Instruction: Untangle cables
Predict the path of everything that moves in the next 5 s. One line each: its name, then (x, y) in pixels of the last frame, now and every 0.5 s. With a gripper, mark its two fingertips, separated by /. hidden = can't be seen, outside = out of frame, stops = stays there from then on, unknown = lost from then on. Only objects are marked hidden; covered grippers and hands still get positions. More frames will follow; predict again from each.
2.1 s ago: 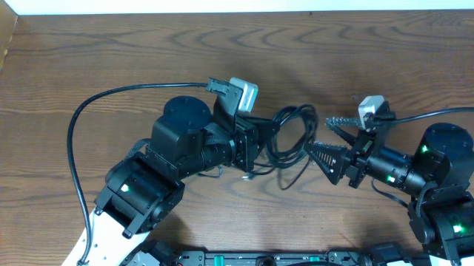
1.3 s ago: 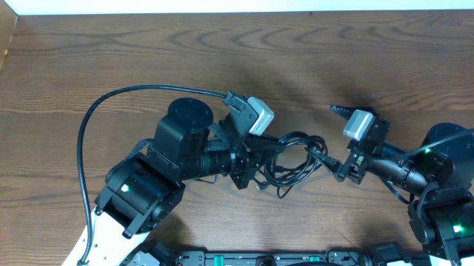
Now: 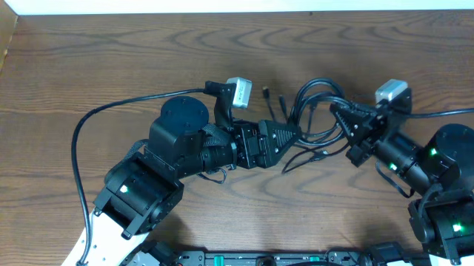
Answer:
tangled black cables: (314, 123) (318, 106) (322, 101) (321, 105) (320, 111) (308, 132) (300, 157) (301, 160) (304, 157) (306, 149) (309, 141)
robot's left gripper: (273, 129)/(302, 133) (286, 127)/(314, 118) (309, 124)/(331, 117) (310, 119)/(324, 114) (316, 116)/(317, 116) (308, 138)/(309, 138) (294, 159)/(295, 160) (294, 156)/(294, 158) (300, 156)/(300, 158) (295, 143)/(305, 160) (276, 131)/(303, 145)
robot's right gripper: (334, 103)/(334, 103) (340, 89)/(340, 89) (342, 87)/(342, 87) (335, 94)/(335, 94) (335, 94)/(335, 94) (319, 108)/(354, 82) (310, 141)/(337, 107) (317, 135)/(317, 135) (312, 144)/(320, 129) (317, 135)/(317, 135) (328, 120)/(328, 120)

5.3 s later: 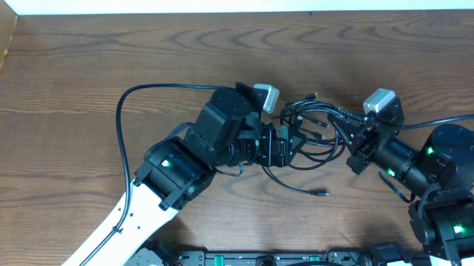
tangled black cables: (310, 137) (304, 139) (304, 138) (294, 145) (298, 146) (295, 143) (281, 140) (266, 136) (278, 136) (297, 139) (295, 141)
robot's left gripper: (278, 131)/(307, 139) (296, 129)/(298, 130) (294, 131)/(295, 131) (289, 130)/(291, 131) (306, 139)/(307, 140) (299, 131)/(300, 131) (254, 104)/(256, 104) (255, 102)/(257, 102) (289, 118)/(290, 118) (306, 129)/(307, 130) (308, 133)/(309, 135)
robot's right gripper: (331, 114)/(331, 114) (324, 118)/(324, 118) (322, 120)/(326, 116) (317, 133)/(337, 111) (321, 128)/(331, 117) (326, 124)/(326, 124) (333, 131)/(333, 131) (362, 120)/(365, 119) (326, 142)/(343, 127) (319, 148)/(335, 128) (319, 129)/(321, 127)

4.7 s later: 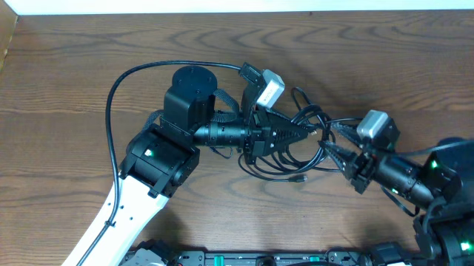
tangled black cables: (298, 141) (293, 141) (292, 140) (291, 139) (290, 139) (291, 140) (291, 141) (292, 140) (293, 139) (298, 142) (275, 138)
robot's left gripper: (308, 132)/(308, 133) (309, 134)/(309, 135) (309, 133)/(310, 134) (311, 131)/(311, 133) (311, 131)/(311, 132) (313, 127)/(313, 128) (312, 131)/(313, 132) (310, 128)/(311, 130) (309, 127)/(310, 128) (280, 112)/(281, 113) (270, 110)/(271, 111)
robot's right gripper: (320, 140)/(330, 127) (315, 133)/(318, 128) (309, 142)/(315, 131) (309, 142)/(313, 134) (306, 145)/(312, 132) (304, 149)/(316, 127) (309, 139)/(318, 125) (311, 135)/(315, 128) (314, 132)/(314, 132) (325, 143)/(325, 143) (357, 139)/(357, 139)

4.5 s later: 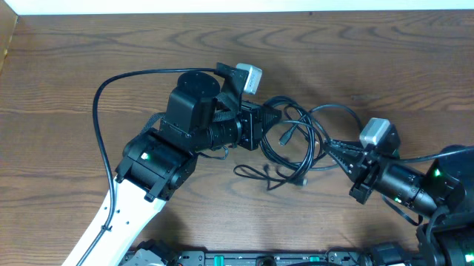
tangled black cables: (298, 142) (275, 138) (262, 134) (284, 134) (294, 139) (290, 143) stops
robot's left gripper: (280, 112)/(281, 113) (270, 110)/(271, 111) (274, 112)/(275, 112) (294, 118)/(295, 119) (303, 131)/(303, 132) (309, 139)/(310, 140) (313, 140)/(313, 142) (318, 146)/(319, 147) stops
robot's right gripper: (325, 143)/(325, 143) (357, 139)/(357, 139) (348, 138)/(356, 136) (312, 175)/(324, 152) (310, 158)/(321, 138) (308, 147)/(319, 128) (308, 141)/(315, 131) (308, 137)/(314, 126) (310, 134)/(317, 123) (313, 128)/(317, 122) (315, 125)/(315, 125)

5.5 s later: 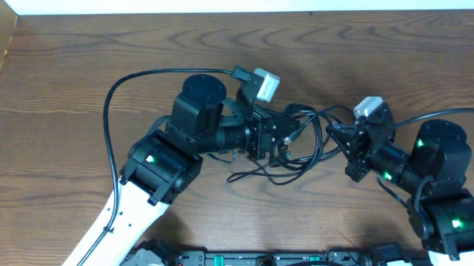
tangled black cables: (300, 145) (301, 146) (286, 139) (286, 141) (299, 145) (309, 147) (316, 143) (290, 138) (271, 134) (275, 128) (275, 117)
robot's left gripper: (298, 122)/(299, 123) (296, 119)/(297, 119) (295, 119)/(296, 119) (303, 128)/(303, 129) (309, 136)/(309, 137) (316, 145)/(317, 147) (292, 138)/(293, 140) (279, 128)/(280, 129) (276, 112)/(276, 113) (275, 94)/(276, 95) (293, 96)/(294, 98)
robot's right gripper: (329, 128)/(329, 128) (345, 143)/(345, 143) (328, 143)/(363, 139) (326, 139)/(364, 122) (328, 133)/(367, 113) (334, 117)/(375, 108) (360, 123)/(402, 129) (347, 127)/(386, 127) (332, 138)/(367, 126) (324, 150)/(355, 129) (317, 147)/(340, 110)

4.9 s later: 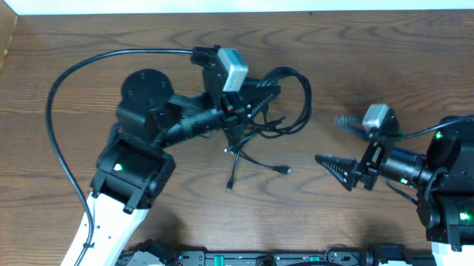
tangled black cables: (272, 116) (286, 119) (300, 122) (312, 127) (315, 143) (319, 158) (320, 161) (320, 161) (320, 161) (319, 162) (311, 148)
robot's left gripper: (282, 88)/(283, 89) (319, 123)/(320, 125) (302, 117)/(303, 119) (262, 88)/(264, 89) (235, 96)/(263, 109) (225, 112)/(259, 126) (195, 121)/(232, 129) (191, 124)/(235, 133) stops
robot's right gripper: (316, 155)/(336, 121) (331, 123)/(365, 107) (369, 129)/(413, 135) (374, 138)/(419, 146) (364, 138)/(408, 142) (339, 150)/(376, 145) (323, 160)/(355, 152) (302, 164)/(329, 156) (298, 173)/(309, 168) (305, 172)/(305, 172) (321, 100)/(321, 100)

